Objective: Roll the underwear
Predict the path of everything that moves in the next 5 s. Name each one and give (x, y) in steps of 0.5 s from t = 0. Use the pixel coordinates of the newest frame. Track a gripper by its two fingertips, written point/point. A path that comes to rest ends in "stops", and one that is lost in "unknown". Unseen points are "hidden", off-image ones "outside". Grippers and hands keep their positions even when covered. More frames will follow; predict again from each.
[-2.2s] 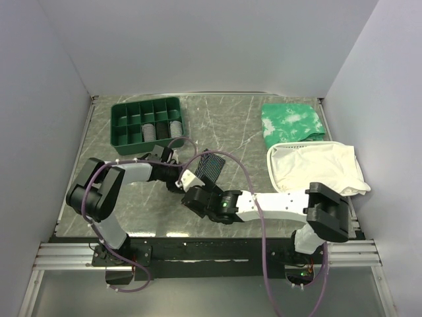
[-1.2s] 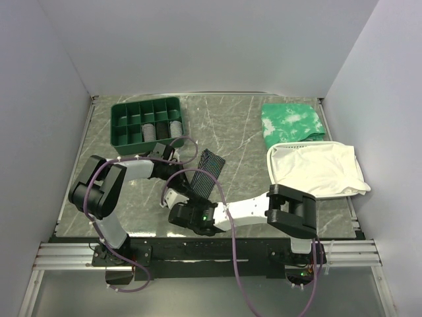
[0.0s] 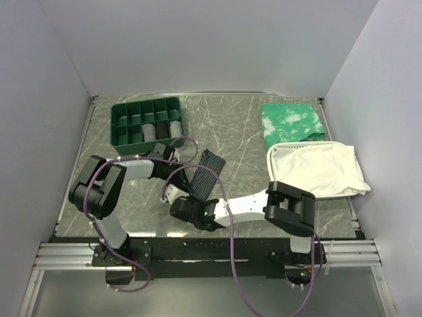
robot's left gripper: (191, 192)/(192, 191) (183, 188)/(195, 184) (165, 184)/(178, 177) (163, 188)/(175, 181) (165, 192)/(177, 185) (172, 194)/(182, 190) (176, 193)/(183, 190) (179, 190)/(186, 187) (183, 187)/(188, 185) (185, 186)/(188, 184) (186, 185)/(188, 184)
robot's right gripper: (194, 204)/(195, 202) (193, 205)/(194, 203) (191, 205)/(192, 203) (190, 202)/(191, 201) (193, 197)/(194, 197) (193, 196)/(194, 196) (194, 195)/(195, 195) (194, 194)/(195, 194) (194, 194)/(195, 194) (195, 190)/(199, 190) (195, 188)/(202, 182)

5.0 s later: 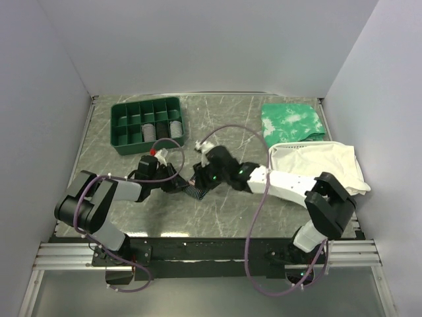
dark striped underwear: (204, 176) (206, 174) (206, 174) (206, 174) (207, 176) (205, 181) (204, 185) stops
robot's left gripper: (186, 185)/(188, 184) (186, 185)/(189, 184) (187, 186)/(189, 185) (187, 186)/(189, 185) (187, 186)/(189, 185) (187, 185)/(190, 183) (179, 174)/(188, 171) (180, 188)/(189, 185) (185, 190)/(196, 187) (187, 192)/(197, 188) (193, 190)/(196, 189)
robot's right gripper: (196, 186)/(203, 181) (194, 195)/(202, 186) (192, 198)/(200, 188) (196, 200)/(205, 190) (198, 196)/(202, 192) (199, 196)/(201, 194) (197, 203)/(199, 202) stops

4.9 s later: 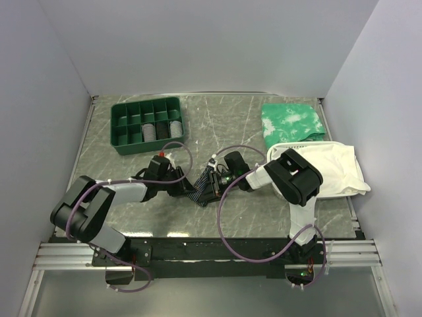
dark striped underwear: (205, 186) (209, 185) (210, 183) (212, 182) (212, 183) (212, 184) (210, 190) (210, 193) (212, 191) stops
robot's left gripper: (192, 191)/(195, 190) (194, 190)/(197, 189) (196, 190)/(198, 189) (196, 190)/(199, 189) (197, 190)/(199, 189) (197, 190)/(199, 189) (190, 188)/(200, 184) (181, 182)/(192, 177) (188, 187)/(199, 184) (190, 197)/(201, 194) (194, 191)/(204, 188)
robot's right gripper: (199, 201)/(200, 202) (202, 192)/(209, 191) (202, 202)/(213, 193) (199, 201)/(209, 191) (199, 202)/(206, 194) (201, 200)/(203, 198) (199, 204)/(201, 202) (203, 204)/(204, 203) (207, 200)/(209, 200) (208, 197)/(209, 197) (208, 197)/(209, 197)

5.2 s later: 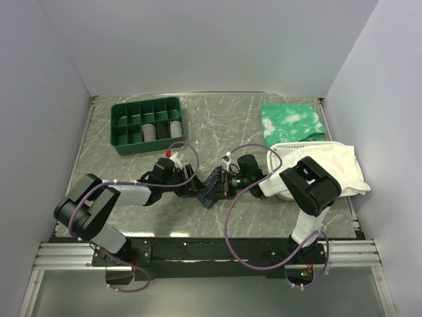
dark striped underwear: (214, 188) (214, 188) (215, 188) (212, 189) (203, 194) stops
robot's left gripper: (196, 191)/(206, 187) (198, 190)/(205, 187) (202, 188)/(205, 187) (195, 190)/(199, 189) (187, 195)/(190, 194) (186, 195)/(190, 194) (186, 195)/(190, 194) (186, 195)/(189, 194) (176, 192)/(190, 186) (170, 192)/(184, 185) (177, 194)/(189, 189)
robot's right gripper: (208, 197)/(209, 197) (207, 197)/(209, 197) (208, 193)/(213, 194) (221, 180)/(229, 179) (200, 198)/(209, 191) (191, 210)/(201, 199) (187, 208)/(198, 198) (190, 205)/(192, 203) (190, 211)/(191, 210) (196, 208)/(197, 207) (199, 206)/(200, 206)

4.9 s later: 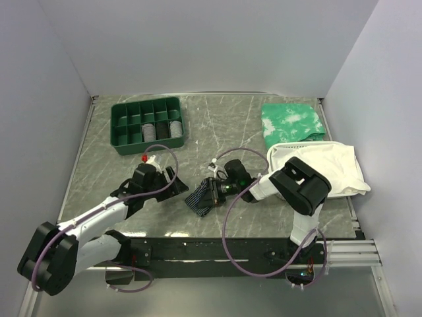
dark striped underwear: (202, 197) (203, 196) (203, 195) (205, 195) (203, 197) (197, 204) (195, 207) (196, 205) (198, 203) stops
robot's left gripper: (175, 193)/(188, 188) (184, 200)/(196, 195) (185, 199)/(196, 193) (190, 197)/(193, 195) (193, 191)/(195, 189) (192, 194)/(195, 192) (175, 185)/(179, 183) (160, 194)/(165, 191) (163, 198)/(170, 194) (174, 209)/(182, 205) (173, 216)/(183, 210)
robot's right gripper: (198, 206)/(199, 206) (199, 205)/(200, 206) (199, 205)/(199, 205) (198, 205)/(200, 205) (206, 191)/(216, 188) (202, 210)/(213, 201) (193, 219)/(201, 212) (183, 222)/(187, 217) (185, 221)/(190, 216) stops

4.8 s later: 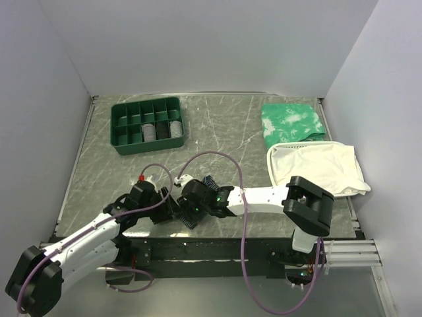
dark striped underwear: (198, 202) (199, 202) (200, 201) (204, 199) (206, 197) (206, 197) (201, 196) (196, 196) (193, 200) (194, 198) (196, 197)
robot's left gripper: (172, 217)/(183, 211) (176, 212)/(184, 208) (182, 211)/(187, 208) (186, 208)/(191, 206) (187, 208)/(191, 206) (187, 208)/(191, 206) (180, 205)/(184, 203) (173, 207)/(180, 203) (168, 195)/(182, 186) (171, 200)/(184, 193) (178, 203)/(190, 198)
robot's right gripper: (186, 218)/(191, 214) (187, 219)/(192, 214) (187, 218)/(198, 209) (187, 228)/(197, 216) (190, 225)/(199, 215) (194, 219)/(197, 216) (187, 217)/(189, 215) (183, 216)/(185, 214) (186, 215)/(188, 214) (191, 210)/(192, 210) (193, 207)/(195, 207)

